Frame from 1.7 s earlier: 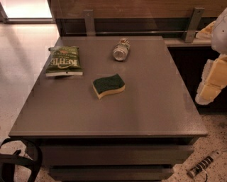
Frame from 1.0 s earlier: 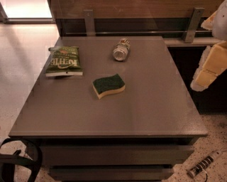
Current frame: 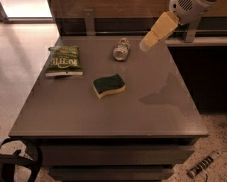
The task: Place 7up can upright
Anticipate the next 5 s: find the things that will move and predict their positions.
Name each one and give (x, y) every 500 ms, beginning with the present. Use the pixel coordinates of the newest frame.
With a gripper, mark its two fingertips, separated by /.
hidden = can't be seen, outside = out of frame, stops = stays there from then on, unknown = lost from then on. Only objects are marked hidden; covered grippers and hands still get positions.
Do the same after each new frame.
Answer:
robot gripper with yellow fingers: (143, 49)/(181, 21) (133, 43)/(175, 23) (124, 37)/(168, 25) (112, 33)/(159, 28) (103, 35)/(152, 31) (101, 35)/(150, 33) (103, 36)/(150, 35) (106, 35)/(151, 36) (101, 33)/(149, 34) (93, 33)/(143, 31) (92, 34)/(141, 32)

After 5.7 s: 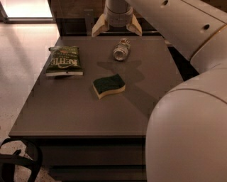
robot gripper with yellow fingers: (93, 36)/(140, 35) (95, 39)/(140, 38) (97, 41)/(141, 41) (99, 42)/(142, 42) (101, 43)/(142, 44) (101, 45)/(142, 46) (101, 46)/(142, 48) (102, 48)/(142, 49) (107, 50)/(135, 52) (111, 50)/(130, 51) (112, 50)/(128, 50)

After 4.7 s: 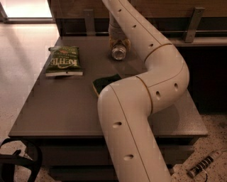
silver and green 7up can: (120, 49) (120, 49) (121, 46) (126, 43) (136, 40) (146, 37) (155, 33) (159, 28) (161, 22) (161, 21) (161, 20)
robot gripper with yellow fingers: (112, 50)/(128, 50) (112, 50)/(128, 50) (113, 47)/(129, 47) (118, 43)/(134, 44) (127, 39)/(145, 41) (136, 35)/(155, 38) (144, 31)/(164, 35) (148, 26)/(167, 29) (150, 20)/(166, 21) (150, 20)/(166, 19) (150, 19)/(166, 18)

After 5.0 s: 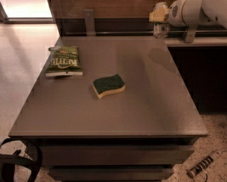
silver and green 7up can: (161, 20) (164, 17) (165, 15) (164, 14) (165, 14) (164, 12) (163, 12) (161, 18) (155, 24) (148, 30) (143, 34)
robot gripper with yellow fingers: (150, 19)/(166, 18) (153, 15)/(166, 13) (154, 14)/(166, 10) (153, 13)/(166, 9) (154, 13)/(166, 9) (154, 12)/(166, 7) (153, 12)/(166, 7) (151, 19)/(164, 12) (146, 25)/(159, 17) (140, 31)/(152, 22) (135, 36)/(147, 27)

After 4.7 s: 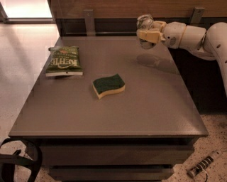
silver and green 7up can: (146, 32) (142, 36) (140, 39) (140, 40) (140, 40) (139, 41) (140, 42) (141, 44) (142, 45) (143, 46) (144, 47)
robot gripper with yellow fingers: (138, 33)/(150, 24) (134, 38)/(145, 28) (132, 40)/(143, 31) (132, 42)/(143, 33) (132, 42)/(143, 33) (132, 42)/(143, 33) (132, 44)/(144, 35) (134, 45)/(145, 37) (135, 46)/(146, 38) (135, 46)/(147, 39) (136, 47)/(148, 40)

